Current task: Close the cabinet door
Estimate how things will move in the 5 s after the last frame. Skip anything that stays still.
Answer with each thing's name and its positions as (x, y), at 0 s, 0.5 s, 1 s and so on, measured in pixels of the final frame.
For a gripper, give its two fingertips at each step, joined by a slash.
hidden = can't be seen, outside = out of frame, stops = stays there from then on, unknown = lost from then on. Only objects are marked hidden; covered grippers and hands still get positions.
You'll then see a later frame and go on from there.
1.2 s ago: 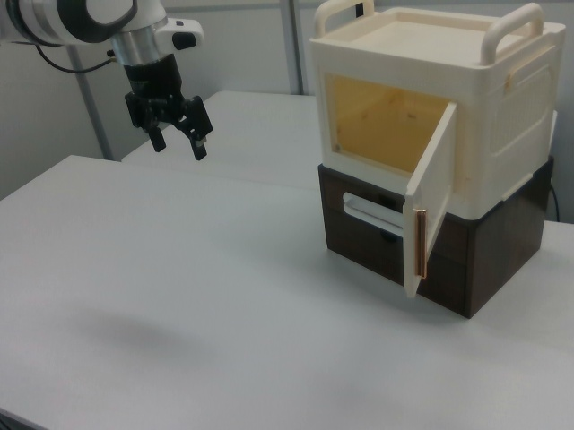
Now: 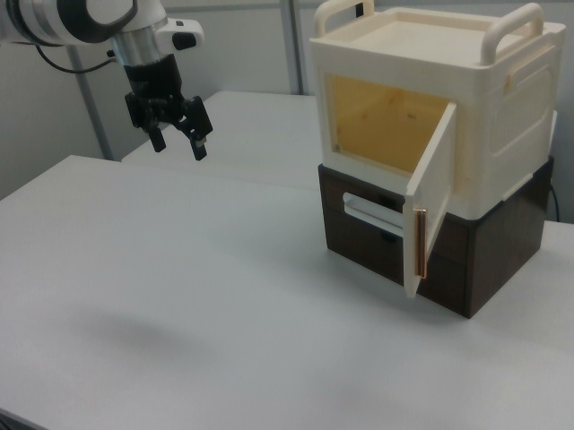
cream cabinet door with copper handle: (430, 195) (430, 195) (430, 195) (430, 195) (430, 195) (430, 195) (426, 194) (406, 184) (386, 174) (370, 163) (380, 146)
gripper: (201, 158)/(163, 151) (212, 158)/(172, 155) (236, 153)/(234, 152) (314, 103)/(314, 103) (393, 86)/(392, 86) (445, 126)/(444, 125) (449, 177)/(449, 177) (435, 186)/(435, 186) (398, 173)/(398, 173) (357, 144)/(357, 144) (360, 112)/(360, 112)

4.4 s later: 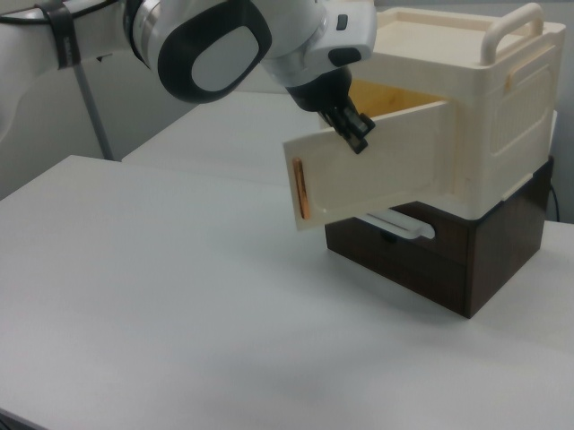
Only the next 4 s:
cream cabinet door with copper handle: (369, 165) (379, 148) (390, 131) stops
gripper: (361, 148)/(361, 147) (358, 114)/(358, 114) (378, 98)/(378, 98) (389, 93)/(389, 93) (363, 116)/(363, 116) (289, 149)/(288, 149) (220, 155)/(220, 155) (191, 160)/(172, 154) (205, 153)/(165, 146)

